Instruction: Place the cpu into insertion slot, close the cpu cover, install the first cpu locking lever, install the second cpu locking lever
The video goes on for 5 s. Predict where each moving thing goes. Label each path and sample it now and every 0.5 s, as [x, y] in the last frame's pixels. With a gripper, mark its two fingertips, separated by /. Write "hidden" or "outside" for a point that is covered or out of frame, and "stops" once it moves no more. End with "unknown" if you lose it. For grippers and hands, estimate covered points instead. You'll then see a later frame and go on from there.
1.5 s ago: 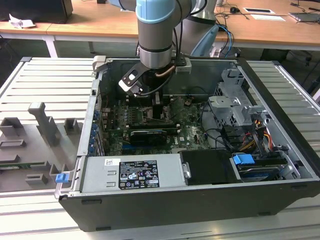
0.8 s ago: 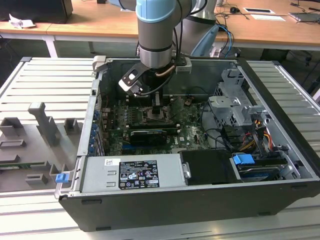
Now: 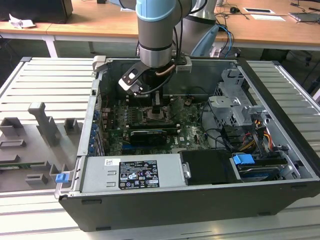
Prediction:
gripper: [157, 114]/[157, 114] [157, 114]/[157, 114] [158, 113]/[158, 113] [161, 112]/[161, 112] [162, 112]/[162, 111] [162, 112]/[162, 111] [163, 111]/[163, 110] [163, 110]/[163, 109] stops

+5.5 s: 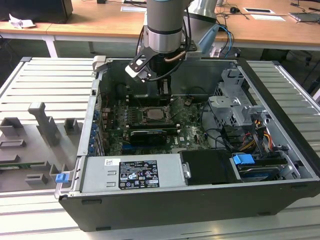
gripper: [163, 106]/[163, 106] [163, 105]/[163, 105] [163, 105]/[163, 105] [164, 105]/[164, 105] [164, 105]/[164, 105] [164, 105]/[164, 105] [165, 105]/[165, 105] [167, 103]/[167, 103] [168, 103]/[168, 103] [170, 103]/[170, 103] [172, 103]/[172, 103]

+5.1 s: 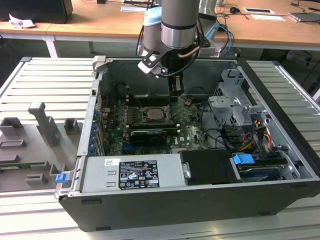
gripper: [173, 103]/[173, 103] [175, 103]/[175, 103] [176, 103]/[176, 103] [178, 103]/[178, 103] [181, 103]/[181, 103] [185, 103]/[185, 103] [188, 103]/[187, 103] [189, 103]/[189, 103] [188, 104]/[188, 104] [186, 105]/[186, 105] [185, 105]/[185, 105]

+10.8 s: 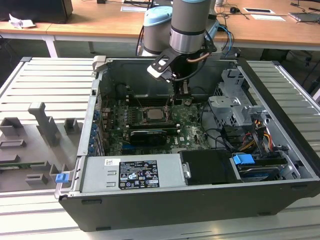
metal CPU socket cover: [169, 106] [169, 106] [169, 106] [168, 106] [167, 106] [166, 106] [163, 108] [156, 113] stops

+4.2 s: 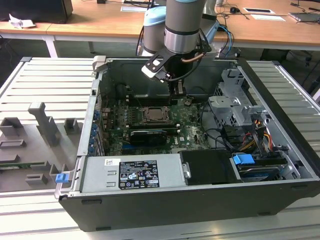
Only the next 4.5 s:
gripper: [173, 106]/[173, 105] [172, 106]/[172, 105] [171, 106]/[171, 106] [169, 106]/[169, 106] [168, 106]/[168, 106] [164, 106]/[164, 106] [161, 106]/[161, 106] [158, 106]/[158, 106] stops

